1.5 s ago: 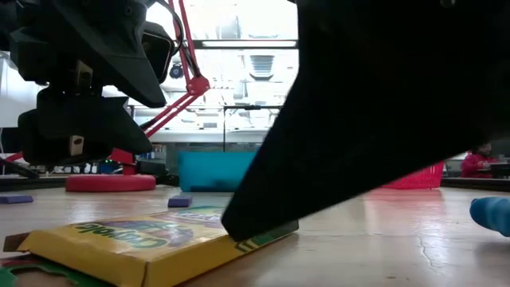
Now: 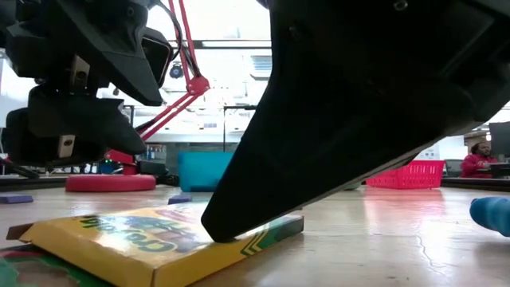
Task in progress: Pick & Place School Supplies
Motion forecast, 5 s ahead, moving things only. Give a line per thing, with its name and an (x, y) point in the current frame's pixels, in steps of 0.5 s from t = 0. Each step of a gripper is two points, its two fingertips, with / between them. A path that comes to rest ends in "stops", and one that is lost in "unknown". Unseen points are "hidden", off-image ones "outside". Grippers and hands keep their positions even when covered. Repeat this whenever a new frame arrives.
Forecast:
yellow Crayola crayon box: (166, 240) (167, 239) (168, 237) (169, 234) (170, 227) (171, 220) (171, 215) (171, 214) (171, 215) stops
robot's left gripper: (139, 147)/(155, 103) (122, 194)/(140, 150) (123, 222)/(142, 181) (132, 213)/(152, 169) (132, 216)/(150, 172) (147, 217)/(166, 170) (156, 214)/(176, 168) (167, 210)/(187, 166) (170, 207)/(189, 163) (178, 189)/(182, 180) (179, 189)/(184, 179)
robot's right gripper: (226, 248)/(227, 248) (230, 251)/(230, 251) (232, 253)/(232, 253) (236, 256)/(236, 256) (248, 269)/(248, 269) (252, 271)/(252, 271) (250, 268)/(250, 268) (249, 267)/(249, 267) (248, 266)/(248, 266) (248, 266)/(248, 266) (238, 236)/(238, 236)

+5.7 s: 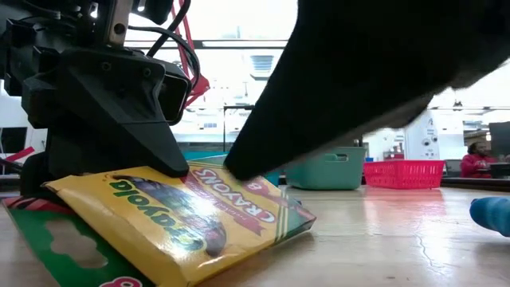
yellow Crayola crayon box: (177, 218) (192, 212) (206, 206) (216, 181) (240, 71) (252, 28) (237, 80) (233, 107) (234, 115) (229, 103) (226, 96)
robot's left gripper: (179, 190)/(183, 179) (180, 189)/(185, 178) (205, 165)/(210, 154) (208, 148)/(212, 139) (234, 34)/(236, 24) (228, 35)/(230, 30) (227, 74)/(229, 72) (221, 93)/(223, 91) (230, 90)/(232, 88) (217, 54)/(220, 52) (220, 103)/(223, 103)
robot's right gripper: (239, 162)/(239, 162) outside outside outside outside outside outside outside outside outside outside

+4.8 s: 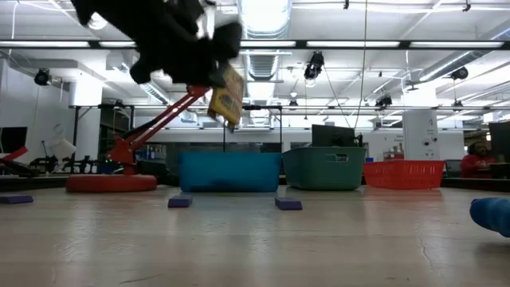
robot's left gripper: (219, 84)/(222, 83) (223, 129)/(226, 129) (223, 132)/(230, 132) (222, 135)/(235, 134) (243, 98)/(253, 93) outside (102, 6)/outside (31, 53)/(7, 47) (8, 58)/outside outside (4, 69)/outside

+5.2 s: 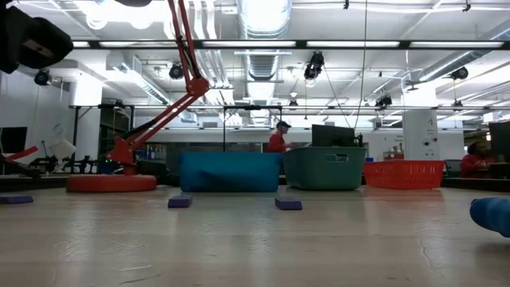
robot's left gripper: (12, 67)/outside (1, 45)/outside stops
robot's right gripper: outside outside outside outside outside (416, 30)/(419, 32) outside outside (507, 128)/outside (499, 146)/outside (489, 176)/outside

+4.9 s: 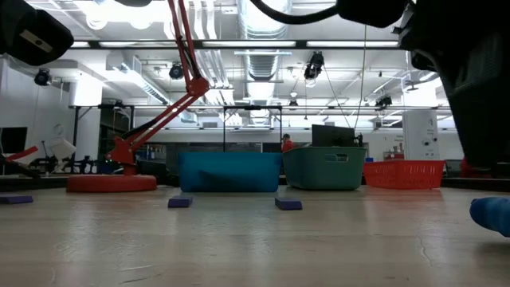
blue-handled scissors: (497, 216) (497, 216) (500, 217) (508, 217) (499, 169) (457, 112) (415, 56) hidden hidden hidden hidden
robot's right gripper: (496, 168)/outside (490, 232)/outside outside outside outside (475, 51)/(479, 53) (369, 37)/(372, 39) (318, 83)/(320, 84) (304, 124)/(305, 125) (302, 162)/(304, 162) (300, 166)/(306, 168)

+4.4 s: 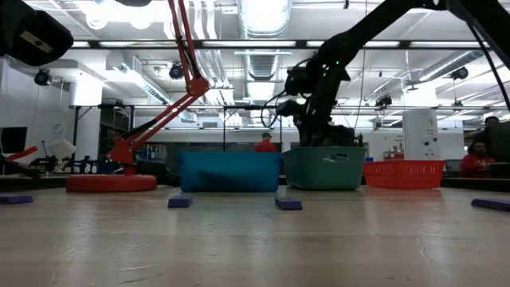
robot's right gripper: (302, 156)/(304, 157) (301, 166)/(305, 168) (298, 155)/(305, 158) (304, 87)/(310, 91) (365, 55)/(376, 60) (491, 21)/(499, 29) outside outside outside outside outside

